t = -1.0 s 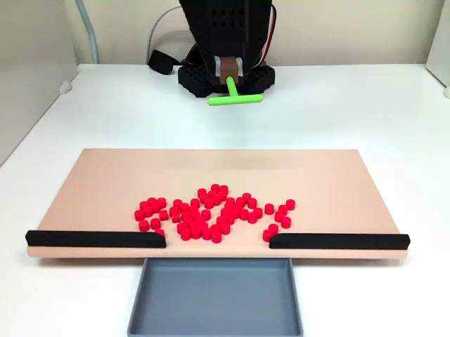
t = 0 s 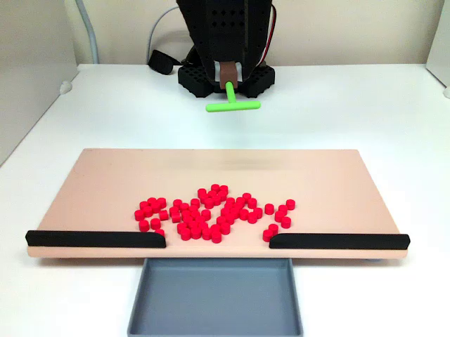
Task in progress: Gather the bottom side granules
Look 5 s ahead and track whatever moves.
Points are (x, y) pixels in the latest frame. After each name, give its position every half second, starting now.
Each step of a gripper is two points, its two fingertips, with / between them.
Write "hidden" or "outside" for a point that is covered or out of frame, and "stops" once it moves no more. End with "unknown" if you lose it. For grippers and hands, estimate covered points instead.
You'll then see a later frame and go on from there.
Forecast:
green T-shaped pusher with brown handle: (231, 89) (231, 89) (225, 89) (223, 96) (222, 110) (220, 127) (219, 145) (218, 156) (219, 159) (219, 163) (218, 166)
gripper: (219, 81)/(231, 81) (219, 81)/(230, 81) (214, 81)/(226, 81) (214, 90)/(226, 90) (211, 95)/(222, 95) (212, 119)/(223, 119) (211, 140)/(222, 140) (211, 150)/(221, 150) (211, 153)/(221, 154) (210, 159)/(221, 159) (210, 162)/(220, 162)

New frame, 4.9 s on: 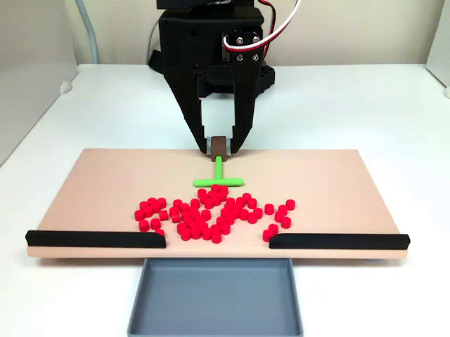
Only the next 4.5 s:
green T-shaped pusher with brown handle: (219, 164) (218, 173) (217, 181) (217, 185) (217, 179) (221, 148) (223, 119) (223, 101) stops
gripper: (210, 161)/(221, 161) (209, 170)/(220, 170) (208, 180)/(220, 180) (211, 184)/(222, 184) (214, 179)/(225, 179) (215, 147)/(227, 147) (215, 102)/(227, 102) (215, 93)/(226, 93) (213, 96)/(222, 96) (212, 96)/(223, 96)

